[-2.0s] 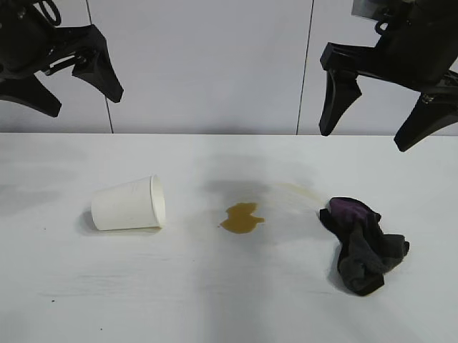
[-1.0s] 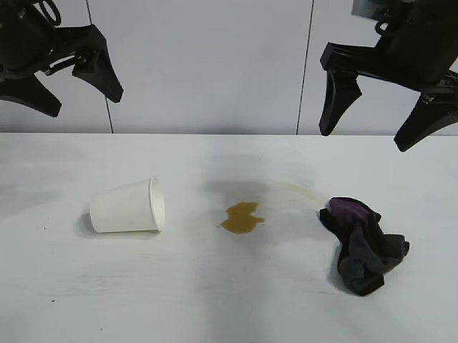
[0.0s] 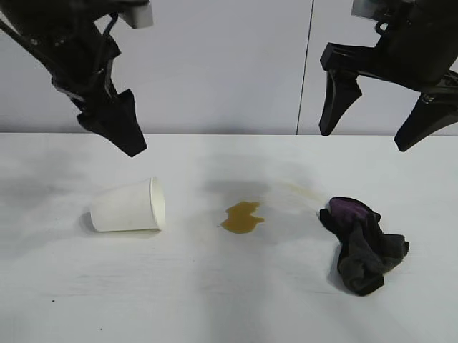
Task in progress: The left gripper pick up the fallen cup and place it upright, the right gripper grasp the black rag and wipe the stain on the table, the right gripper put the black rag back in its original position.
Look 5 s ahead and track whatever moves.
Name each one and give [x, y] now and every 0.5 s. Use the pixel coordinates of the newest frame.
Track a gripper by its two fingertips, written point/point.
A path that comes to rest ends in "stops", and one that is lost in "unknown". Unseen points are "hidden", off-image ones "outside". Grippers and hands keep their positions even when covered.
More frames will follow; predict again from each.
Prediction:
white paper cup: [129, 207] [128, 208] [127, 210] [126, 214] [127, 215] [124, 214] [136, 158] [136, 140] [141, 183] [139, 204] [137, 209]
robot's left gripper: [128, 133]/[141, 156] [140, 183]/[144, 212] [142, 190]/[141, 221] [148, 205]/[149, 237] [155, 223]/[155, 256] [159, 227]/[157, 252] [174, 154]/[180, 168] [159, 113]/[164, 128] [165, 164]/[168, 179] [165, 182]/[168, 197] [152, 138]/[165, 137]

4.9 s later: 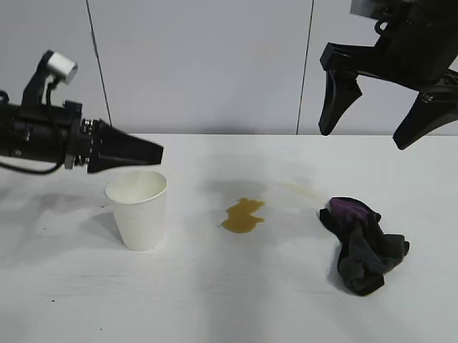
black rag: [364, 244] [364, 244] [364, 244] [363, 244] [332, 198] [260, 203] [260, 205] [315, 210] [393, 267] [391, 276] [311, 243]
robot's left gripper: [161, 154]/[169, 158] [100, 101]/[136, 82] [95, 119]/[135, 105] stops
robot's right gripper: [338, 139]/[385, 147] [339, 138]/[386, 146] [374, 196]/[419, 198] [356, 237]/[388, 239] [340, 216]/[348, 217] [243, 176]/[250, 177] [250, 210]/[257, 210] [333, 200]/[340, 200] [397, 268]/[406, 269] [402, 279]/[411, 281] [300, 247]/[308, 248]

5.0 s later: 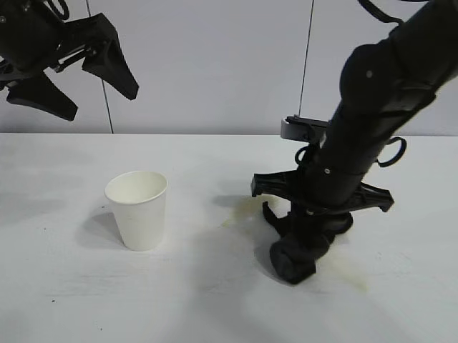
black rag: [304, 240] [295, 207] [301, 181] [353, 227] [353, 285] [293, 242] [257, 207] [298, 197] [370, 244] [434, 281] [431, 314]
robot's right gripper: [295, 241]/[302, 242] [255, 200]/[261, 200] [302, 193]/[308, 194] [353, 233]/[361, 234] [364, 298]/[373, 298] [285, 246]/[293, 246] [250, 212]/[257, 213] [296, 206]/[303, 207] [362, 264]/[370, 264] outside [441, 330]/[450, 329]

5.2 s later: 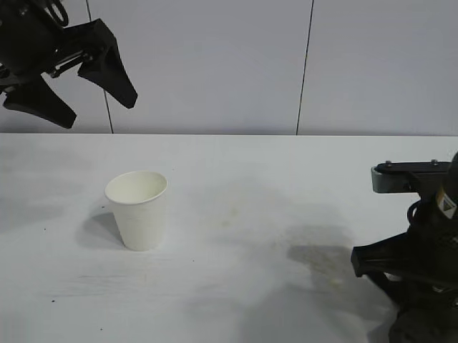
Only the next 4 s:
black rag: [422, 325] [338, 269] [248, 212] [228, 201] [272, 206] [333, 235] [352, 243] stops
robot's right gripper: [421, 326]/[430, 326] [330, 274]/[337, 273] [243, 218]/[249, 218] [226, 205]/[232, 205] [271, 209]/[277, 208] [337, 245]/[344, 245] [354, 247]/[362, 247] [338, 212]/[379, 214] [345, 148]/[389, 158]

